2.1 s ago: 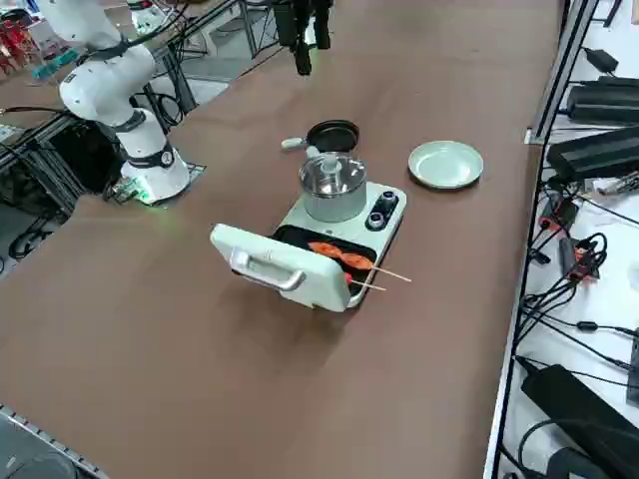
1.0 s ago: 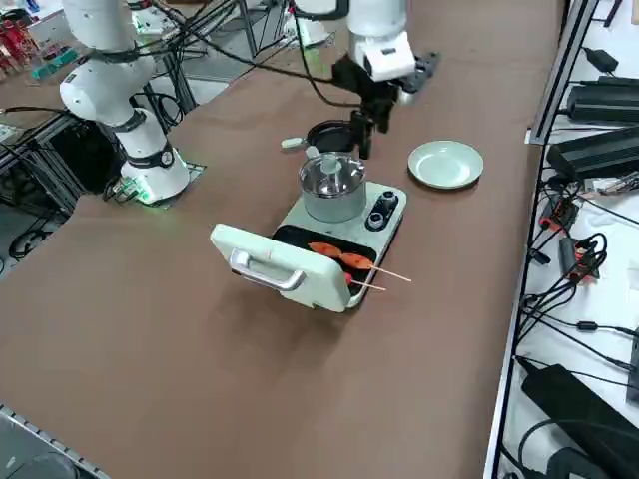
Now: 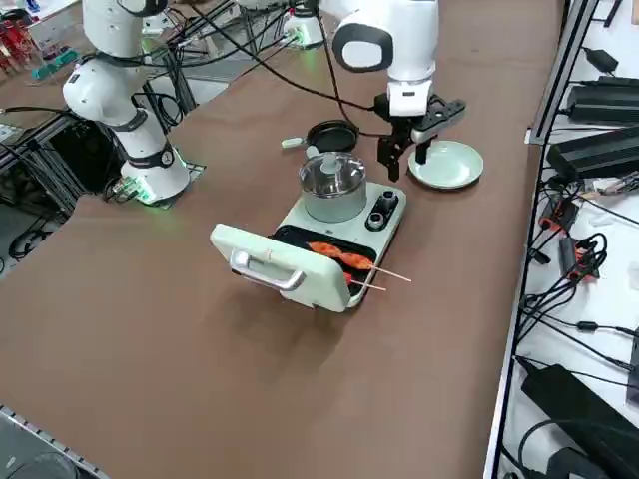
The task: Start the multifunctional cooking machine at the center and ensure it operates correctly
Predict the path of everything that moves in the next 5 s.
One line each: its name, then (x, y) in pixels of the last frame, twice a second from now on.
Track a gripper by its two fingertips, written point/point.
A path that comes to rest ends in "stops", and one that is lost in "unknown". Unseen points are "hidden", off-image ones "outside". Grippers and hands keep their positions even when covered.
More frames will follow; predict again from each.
gripper: (393, 180)/(421, 164) (388, 190)/(410, 176) (382, 196)/(402, 183) (379, 198)/(398, 186) (377, 202)/(395, 191) (378, 204)/(396, 192) (380, 205)/(398, 194) (381, 205)/(397, 195) (383, 204)/(396, 196) (384, 204)/(395, 196) (384, 202)/(391, 192)

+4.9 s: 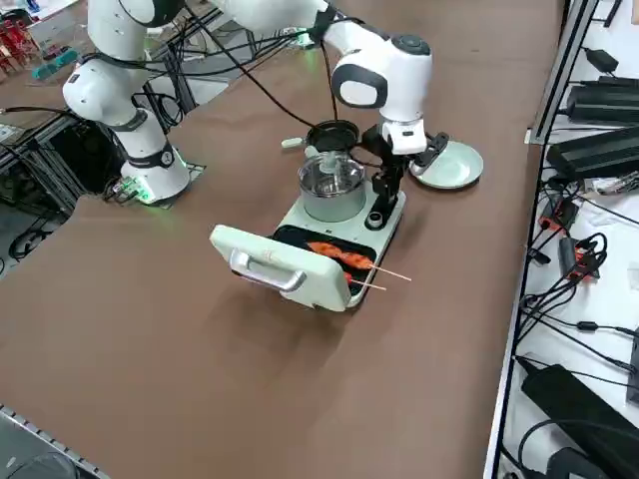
gripper: (384, 203)/(393, 194) (385, 202)/(388, 191) (385, 203)/(387, 192) (386, 205)/(387, 194) (387, 205)/(387, 195) (388, 205)/(386, 194) (390, 205)/(385, 194) (405, 204)/(395, 184) (425, 174)/(417, 150) (399, 115)/(406, 91) (351, 72)/(367, 49)

